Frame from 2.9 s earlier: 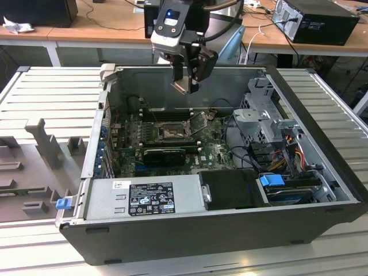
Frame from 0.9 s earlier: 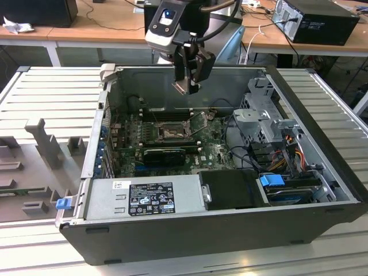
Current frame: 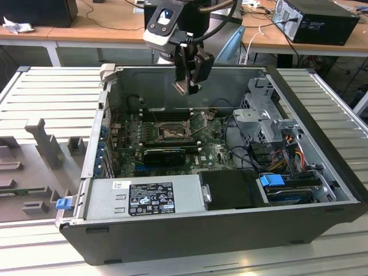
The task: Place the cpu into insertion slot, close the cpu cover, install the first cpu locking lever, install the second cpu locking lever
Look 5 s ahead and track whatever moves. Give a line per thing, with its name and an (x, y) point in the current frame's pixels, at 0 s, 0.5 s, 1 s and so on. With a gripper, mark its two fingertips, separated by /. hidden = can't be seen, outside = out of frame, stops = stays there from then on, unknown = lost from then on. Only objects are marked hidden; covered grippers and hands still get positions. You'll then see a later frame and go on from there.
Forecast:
silver CPU chip: (187, 86) (187, 87) (187, 87) (187, 87) (188, 87) (188, 87) (188, 87) (188, 87) (188, 88) (188, 90) (188, 94)

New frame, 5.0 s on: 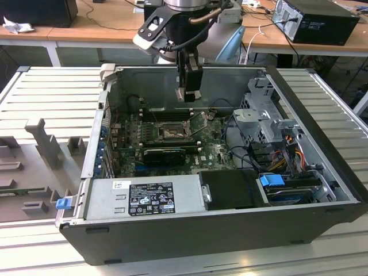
silver CPU chip: (188, 94) (187, 96) (187, 99) (186, 102) (186, 103) (186, 104) (186, 105) (186, 106) (185, 108) (185, 109) (185, 111)
gripper: (189, 100)/(184, 88) (187, 103)/(184, 91) (186, 105)/(183, 93) (186, 109)/(183, 97) (186, 111)/(183, 98) (186, 112)/(183, 99) (186, 112)/(183, 100) (185, 113)/(183, 100) (185, 114)/(183, 102) (185, 116)/(183, 104) (185, 118)/(182, 106)

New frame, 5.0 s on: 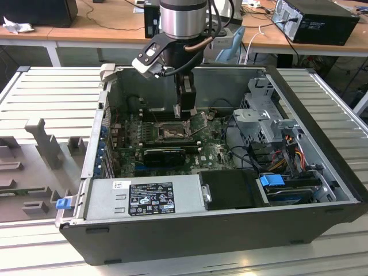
silver CPU chip: (185, 111) (184, 112) (183, 113) (182, 115) (181, 116) (181, 118) (179, 120) (177, 121) (175, 123) stops
gripper: (185, 118)/(182, 106) (184, 119)/(182, 107) (183, 121)/(181, 108) (182, 122)/(180, 110) (181, 123)/(179, 111) (180, 125)/(178, 113) (180, 128)/(178, 116) (179, 130)/(176, 118) (176, 131)/(174, 119) (173, 131)/(171, 119) (173, 131)/(171, 119)

